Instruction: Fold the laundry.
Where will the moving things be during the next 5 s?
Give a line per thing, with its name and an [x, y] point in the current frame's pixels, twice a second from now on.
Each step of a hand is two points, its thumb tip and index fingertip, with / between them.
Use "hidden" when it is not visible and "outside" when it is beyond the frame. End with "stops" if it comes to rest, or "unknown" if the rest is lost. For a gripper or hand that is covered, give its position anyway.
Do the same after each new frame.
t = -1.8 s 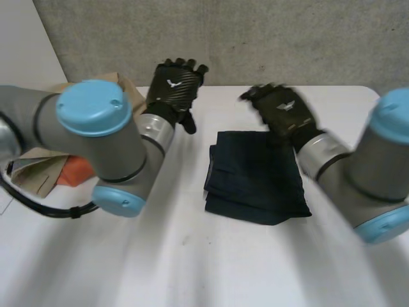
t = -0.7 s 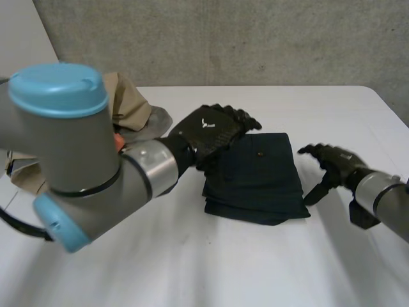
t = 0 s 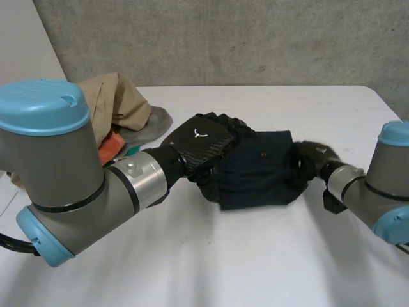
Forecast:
dark navy shorts: [257, 169] [334, 143] [376, 142] [377, 147] [378, 148] [384, 136] [383, 137] stops
khaki shorts: [82, 130] [82, 130] [82, 130] [82, 130] [82, 130] [82, 130] [82, 130] [82, 130] [83, 131] [148, 107] [213, 155]
orange towel: [80, 146] [80, 146] [80, 146] [80, 146] [80, 146] [80, 146] [80, 146] [80, 146] [80, 146] [76, 137] [75, 136]
left robot hand: [214, 200]/[254, 134] [212, 189]/[249, 124] [215, 181]/[251, 116] [213, 184]/[248, 119] [212, 184]/[247, 120] [209, 186]/[243, 122] [208, 185]/[242, 122] [140, 140]/[156, 79] [77, 136]/[84, 90] [162, 95]/[173, 48] [154, 112]/[165, 58]
right robot hand: [293, 184]/[289, 155] [377, 128]/[372, 116] outside [407, 160]/[401, 136] [408, 161]/[402, 137] outside outside outside [294, 178]/[266, 126] [314, 173]/[292, 117] [313, 189]/[294, 134]

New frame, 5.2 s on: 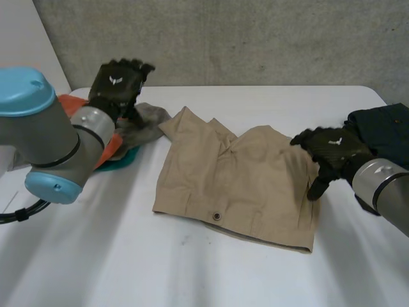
khaki shorts: [240, 181] [240, 181] [258, 178] [289, 187] [291, 185] [283, 180] [261, 175] [246, 164] [236, 150] [223, 172] [220, 194]
left robot hand: [142, 125]/[153, 68] [144, 163]/[161, 109] [139, 159]/[156, 102] [151, 157]/[169, 106] [172, 157]/[189, 122] [173, 149]/[187, 125] [169, 133]/[181, 107] [164, 142]/[174, 118] [158, 169]/[168, 149] [149, 204]/[161, 184] [163, 154]/[185, 122]
right robot hand: [311, 198]/[292, 143] [302, 249]/[276, 196] [358, 187]/[348, 166] [339, 202]/[322, 158] [288, 261]/[275, 207] [304, 222]/[291, 186] [317, 160]/[301, 130] [316, 150]/[299, 122] [305, 174]/[290, 146] [318, 217]/[293, 185] [324, 237]/[295, 203]

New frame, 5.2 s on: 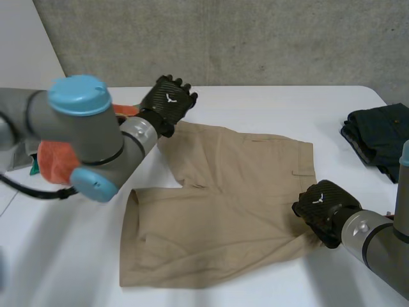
khaki shorts: [219, 203] [219, 202] [219, 202] [219, 201] [219, 201] [218, 202] [218, 202] [219, 202] [233, 213] [242, 166] [240, 174]
left robot hand: [169, 134]/[195, 97] [158, 150]/[182, 116] [147, 165]/[169, 135] [140, 165]/[159, 134] [156, 167]/[173, 141] [143, 176]/[158, 152] [140, 225]/[159, 196] [142, 285]/[166, 248] [158, 251]/[172, 240] [171, 125]/[177, 104] [168, 153]/[181, 106]
right robot hand: [327, 244]/[296, 210] [327, 243]/[296, 208] [326, 242]/[297, 207] [326, 242]/[297, 206] [326, 243]/[298, 207] [327, 243]/[298, 207] [328, 241]/[300, 205] [330, 239]/[302, 203] [346, 244]/[315, 211] [303, 146]/[293, 123] [310, 180]/[295, 137]

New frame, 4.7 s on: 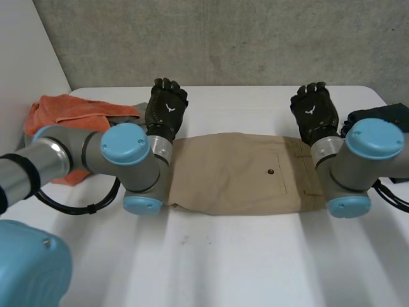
khaki shorts: [240, 174] [240, 174] [260, 175] [235, 173] [230, 187] [230, 191] [229, 190] [229, 190] [249, 180] [301, 156] [352, 132]
left robot hand: [176, 125]/[185, 96] [164, 172]/[179, 112] [162, 171]/[177, 107] [147, 159]/[158, 93] [190, 139]/[203, 72] [202, 205]/[215, 156] [202, 192]/[226, 134] [203, 178]/[237, 111] [202, 168]/[241, 97] [199, 165]/[237, 94] [196, 162]/[234, 91]
right robot hand: [302, 131]/[293, 100] [315, 212]/[297, 161] [364, 177]/[351, 147] [203, 195]/[188, 174] [261, 150]/[249, 83] [261, 200]/[248, 156] [256, 214]/[238, 165] [250, 228]/[227, 175] [269, 222]/[246, 171] [323, 186]/[309, 148] [377, 151]/[371, 125]

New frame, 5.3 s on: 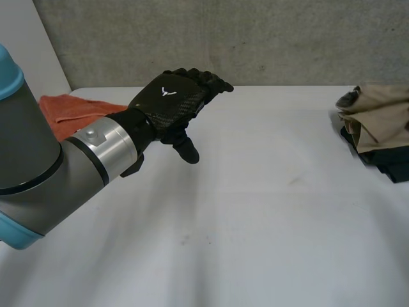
orange towel: [75, 136] [75, 136] [75, 136] [75, 136] [103, 123] [152, 128] [235, 201] [235, 200] [232, 193] [229, 187] [219, 197]
left robot hand: [194, 161]/[231, 89] [195, 161]/[233, 88] [196, 161]/[234, 87] [111, 113]/[121, 50] [118, 100]/[125, 53] [154, 109]/[167, 69] [177, 158]/[199, 98] [159, 185]/[175, 142] [147, 157]/[164, 118] [135, 130]/[152, 94] [123, 115]/[137, 79]
right robot hand: [408, 129]/[408, 111] outside outside [269, 111]/[254, 42] [281, 146]/[262, 81] [298, 179]/[277, 119] [313, 178]/[298, 119] [293, 202]/[271, 150] [310, 167]/[289, 122] [327, 132]/[308, 95] [305, 191]/[291, 145]

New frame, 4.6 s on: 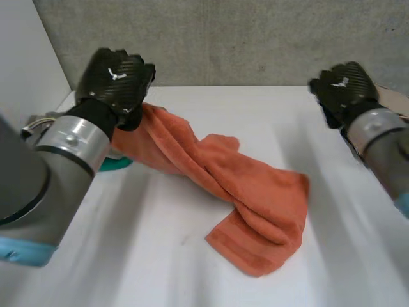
orange towel: [229, 185] [217, 200] [214, 204] [214, 205] [216, 170] [208, 169] [197, 171] [191, 159] [187, 148] [204, 126] [250, 85]
left robot hand: [133, 125]/[150, 90] [120, 113]/[134, 76] [112, 156]/[127, 115] [106, 213]/[123, 166] [96, 163]/[105, 134] [106, 149]/[112, 130] [117, 134]/[121, 115] [121, 104]/[124, 85] [120, 97]/[122, 79] [118, 100]/[119, 84] outside
right robot hand: [330, 125]/[312, 90] [299, 207]/[285, 159] [286, 233]/[275, 186] [277, 244]/[270, 202] [336, 166]/[324, 132] [315, 147]/[298, 103] [275, 185]/[256, 139] [248, 200]/[240, 165] [259, 162]/[257, 138] [300, 103]/[296, 88] [338, 41]/[334, 33]

